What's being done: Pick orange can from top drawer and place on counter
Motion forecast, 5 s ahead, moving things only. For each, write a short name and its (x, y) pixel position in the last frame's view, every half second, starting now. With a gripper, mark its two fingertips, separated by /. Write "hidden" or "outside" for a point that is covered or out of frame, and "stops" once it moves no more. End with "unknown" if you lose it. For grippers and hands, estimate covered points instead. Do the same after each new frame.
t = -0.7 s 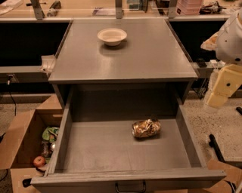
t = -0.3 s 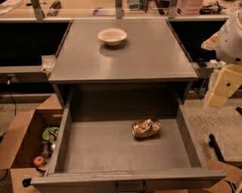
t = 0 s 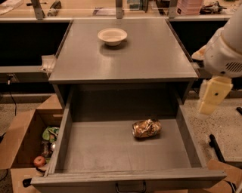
crushed orange can: (146, 128) (146, 128) (146, 128) (146, 128) (146, 128) (146, 128) (146, 130) (147, 130) (152, 123) (160, 112) (162, 105)
robot gripper with yellow fingers: (202, 117)/(193, 57) (189, 135)/(179, 82) (181, 144)/(171, 95) (174, 148)/(164, 101) (164, 148)/(157, 104) (154, 151)/(148, 110) (147, 148)/(143, 117) (143, 142)/(142, 120) (148, 134)/(146, 114) (157, 124)/(154, 104) (157, 116)/(155, 96)

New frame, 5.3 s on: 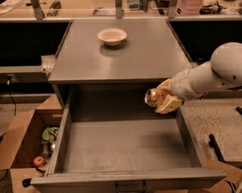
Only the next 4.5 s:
crushed orange can: (163, 100) (160, 80) (158, 58) (157, 54) (158, 52) (158, 51) (157, 54) (156, 56) stops
robot gripper with yellow fingers: (157, 111)/(155, 91) (153, 91)/(154, 71) (151, 68)/(154, 50) (149, 63)/(154, 47) (149, 61)/(154, 46) (149, 60)/(154, 45) (148, 62)/(155, 43) (148, 64)/(157, 40) (149, 60)/(160, 36) (154, 50)/(165, 26)

